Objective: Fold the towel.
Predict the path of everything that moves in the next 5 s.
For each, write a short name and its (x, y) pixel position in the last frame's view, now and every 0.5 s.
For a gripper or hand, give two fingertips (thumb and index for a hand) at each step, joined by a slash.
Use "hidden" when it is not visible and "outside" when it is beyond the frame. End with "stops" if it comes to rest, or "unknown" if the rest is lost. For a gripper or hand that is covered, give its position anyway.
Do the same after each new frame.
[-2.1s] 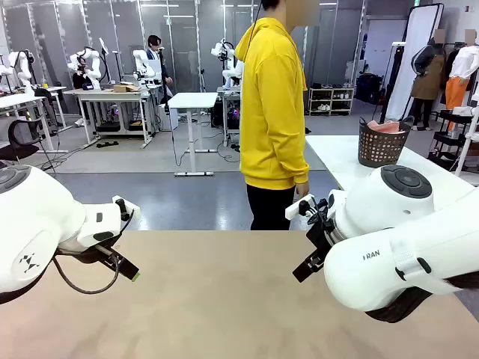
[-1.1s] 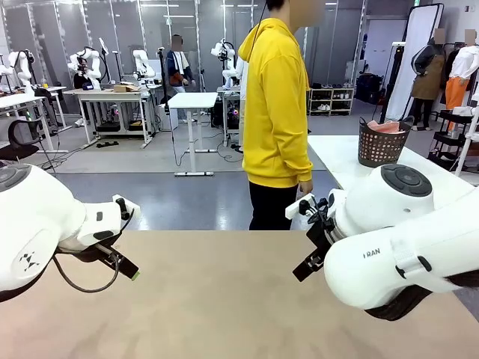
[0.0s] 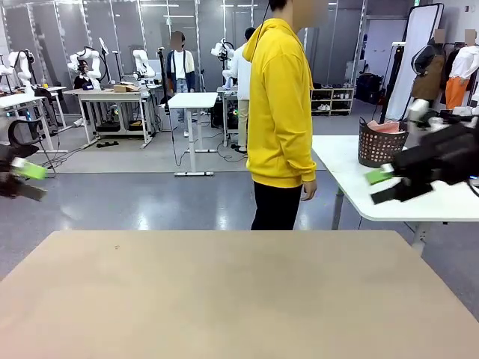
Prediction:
black perforated basket: (383, 144) (383, 144) (383, 144) (383, 144) (372, 143) (353, 141) (339, 157) (332, 190) (359, 227) stops
pink towel: (383, 140) (383, 140) (383, 140) (383, 140) (372, 139) (352, 138) (339, 154) (332, 192) (358, 227) stops
hand on the left: (314, 194)/(307, 200) (316, 192)/(309, 198) (313, 190)/(306, 195) (296, 185)/(289, 190) (284, 187)/(276, 191) (279, 191)/(272, 196) (211, 222)/(206, 227) (199, 221)/(196, 227) (217, 222)/(213, 229) (320, 183)/(316, 193) (368, 206)/(365, 220)
hand on the right: outside outside (347, 121)/(351, 130) (356, 123)/(355, 136) (349, 127)/(348, 141) (329, 131)/(330, 142) (316, 141)/(315, 151) (320, 161)/(327, 164) (346, 185)/(354, 190) (350, 190)/(358, 191) (354, 189)/(361, 191)
robot's left gripper: (41, 180)/(44, 197) outside outside outside stops
robot's right gripper: (373, 203)/(368, 183) (456, 226)/(470, 197) outside stops

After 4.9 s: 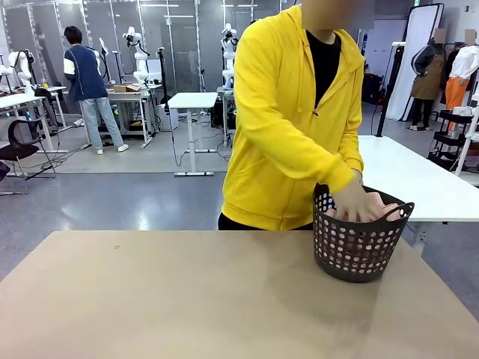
pink towel: (358, 230) (357, 226) (311, 223) (234, 222) (176, 239) (188, 263) (199, 257) (213, 245) (213, 239) (213, 234) (209, 236)
hand on the left: (369, 209)/(365, 223) (365, 197)/(363, 208) (304, 174)/(301, 185) (205, 143)/(199, 155) (146, 162)/(139, 175) (212, 233)/(206, 244) (232, 222)/(228, 232) (244, 177)/(243, 189) (231, 191)/(230, 203) (214, 202)/(213, 213) (182, 200)/(181, 211)
hand on the right: (353, 189)/(360, 191) (356, 189)/(364, 191) (360, 191)/(367, 191) (363, 193)/(369, 191) (366, 195)/(370, 191) (361, 185)/(366, 183) (324, 154)/(329, 162) (254, 191)/(254, 206) (244, 172)/(242, 184) (239, 159)/(234, 171) (253, 174)/(247, 185)

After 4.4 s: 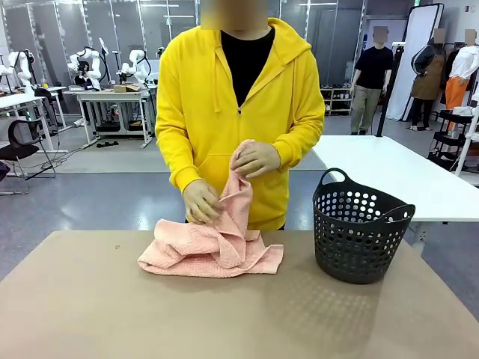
pink towel: (214, 234) (210, 235) (206, 237) (201, 232) (188, 219) (190, 223) (193, 221) (195, 216) (198, 213) stops
hand on the left: (220, 203)/(220, 214) (188, 201)/(187, 211) (156, 198)/(154, 209) (126, 190)/(126, 201) (99, 167)/(99, 178) (103, 172)/(104, 183) (109, 167)/(109, 177) (112, 156)/(112, 166) (114, 149)/(113, 160) (113, 146)/(113, 157) (111, 146)/(111, 157)
hand on the right: (237, 156)/(231, 168) (250, 171)/(245, 182) (264, 185)/(258, 197) (279, 186)/(274, 197) (282, 166)/(276, 178) (284, 174)/(279, 186) (292, 171)/(287, 183) (301, 163)/(295, 174) (307, 158)/(301, 168) (310, 155)/(304, 165) (311, 153)/(306, 163)
robot's left gripper: outside outside outside outside outside outside outside outside outside (24, 125)/(59, 94) (51, 135)/(85, 105)
robot's right gripper: outside outside outside outside outside outside (452, 139)/(456, 150) (452, 137)/(458, 148) (398, 109)/(409, 129) (324, 90)/(340, 115) (310, 96)/(325, 121)

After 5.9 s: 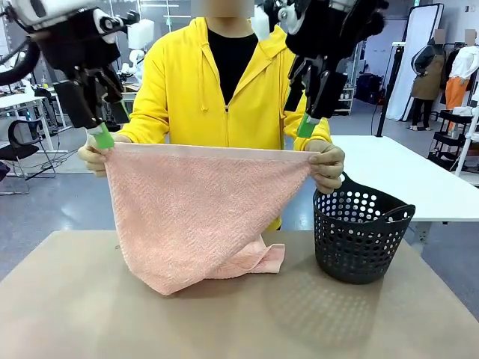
pink towel: (201, 212) (204, 210) (206, 210) (205, 210) (204, 210) (202, 212) (200, 213) (200, 213) (199, 203) (200, 215) (202, 223)
hand on the left: (109, 145)/(107, 158) (111, 143)/(109, 156) (112, 142)/(110, 155) (111, 142)/(110, 156) (112, 138)/(109, 155) (113, 178)/(111, 192) outside outside outside outside outside
hand on the right: (314, 151)/(308, 161) (317, 148)/(312, 157) (319, 146)/(314, 153) (320, 144)/(315, 153) (317, 142)/(314, 150) (302, 174)/(298, 184) outside outside outside outside outside
robot's left gripper: (111, 148)/(127, 125) (127, 161)/(142, 140) (135, 174)/(147, 157) (139, 179)/(147, 166) (144, 176)/(145, 174) stops
robot's right gripper: (288, 114)/(300, 138) (280, 133)/(288, 156) (277, 156)/(284, 178) (277, 166)/(281, 182) (278, 174)/(279, 178) (278, 178)/(279, 179) stops

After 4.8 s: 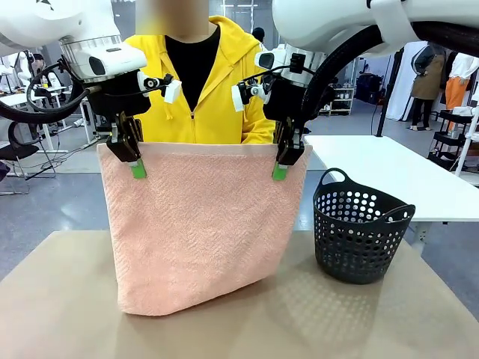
pink towel: (201, 222) (204, 225) (202, 222) (201, 217) (203, 216) (204, 214) (204, 212) (205, 210) (205, 209) (205, 213) (206, 217)
hand on the left: outside outside outside (186, 121)/(182, 132) (216, 120)/(214, 132) (216, 114)/(215, 126) (188, 115)/(186, 127) (160, 116)/(157, 128) (132, 119)/(129, 131) (112, 132)/(111, 145) (109, 142)/(114, 160)
hand on the right: outside outside outside outside (246, 138)/(240, 147) outside outside outside (302, 121)/(298, 132) (305, 130)/(302, 142) (306, 138)/(301, 153)

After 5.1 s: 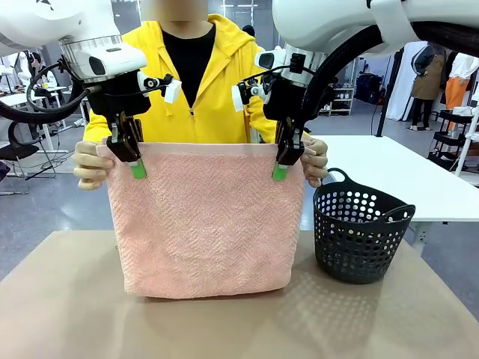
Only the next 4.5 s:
pink towel: (206, 218) (206, 217) (207, 217) (207, 212) (211, 209) stops
hand on the left: (108, 144)/(115, 163) (109, 139)/(115, 160) (110, 139)/(116, 160) (112, 136)/(116, 154) (113, 133)/(117, 147) (115, 127)/(120, 141) (114, 123)/(120, 138) (113, 122)/(119, 138) (111, 123)/(117, 139) (106, 126)/(116, 142)
hand on the right: (306, 140)/(301, 155) (304, 138)/(299, 153) (306, 137)/(300, 153) (309, 132)/(302, 146) (310, 124)/(303, 138) (314, 121)/(307, 133) (314, 119)/(306, 131) (312, 120)/(304, 132) stops
robot's left gripper: (142, 177)/(143, 176) (143, 177)/(143, 176) (134, 177)/(143, 160) (127, 158)/(136, 136) (128, 143)/(139, 112) (133, 148)/(143, 121) (141, 165)/(150, 141) (146, 164)/(152, 147) (147, 160)/(149, 155) (146, 161)/(147, 160)
robot's right gripper: (277, 179)/(277, 179) (277, 179)/(277, 179) (277, 168)/(280, 183) (285, 133)/(288, 159) (287, 112)/(290, 144) (283, 122)/(286, 150) (282, 134)/(285, 159) (279, 155)/(280, 163) (279, 156)/(279, 160) (278, 160)/(278, 161)

